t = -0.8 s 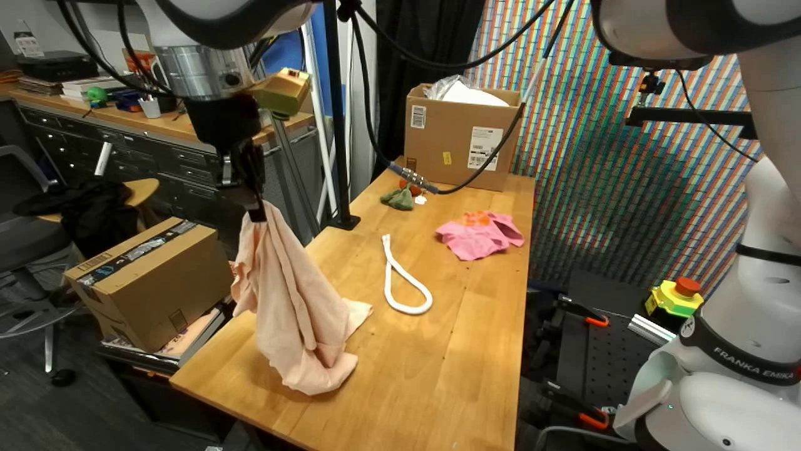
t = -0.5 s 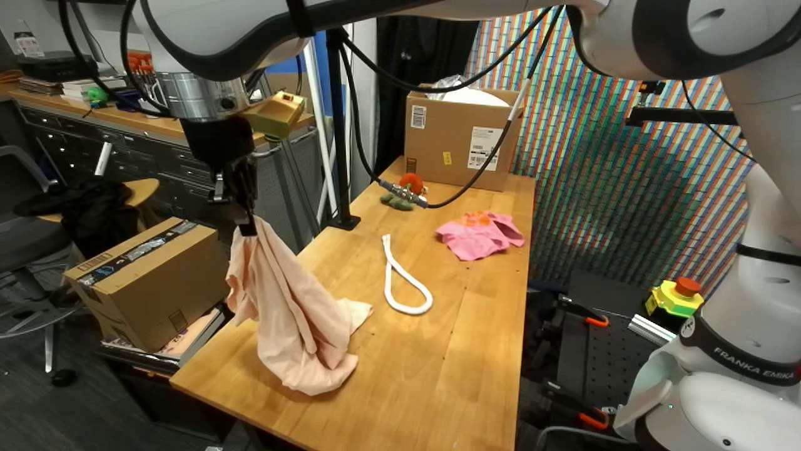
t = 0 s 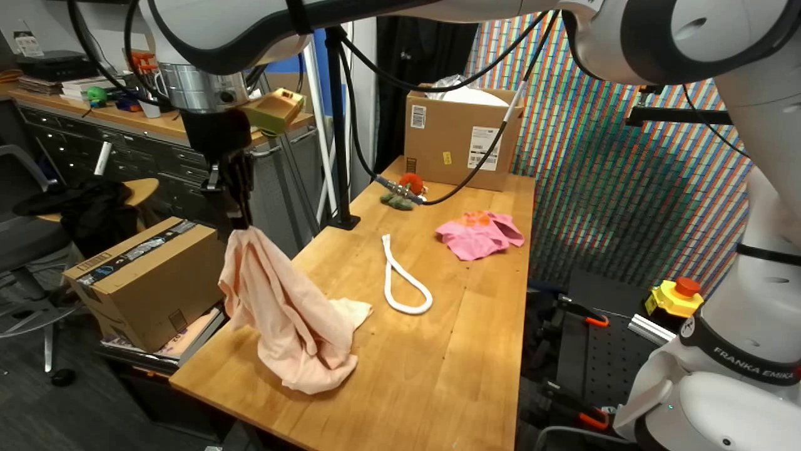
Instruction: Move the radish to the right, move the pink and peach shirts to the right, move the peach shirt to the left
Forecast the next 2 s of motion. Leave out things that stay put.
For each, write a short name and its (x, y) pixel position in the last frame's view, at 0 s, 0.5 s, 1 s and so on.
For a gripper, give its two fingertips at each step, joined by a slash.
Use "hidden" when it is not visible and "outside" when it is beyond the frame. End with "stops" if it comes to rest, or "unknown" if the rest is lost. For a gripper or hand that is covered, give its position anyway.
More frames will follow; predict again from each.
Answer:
peach shirt: (288, 316) (289, 336) stops
gripper: (246, 221)/(243, 226) (264, 201)/(252, 221) (328, 144)/(316, 163) (386, 74)/(374, 77) (442, 35)/(431, 27)

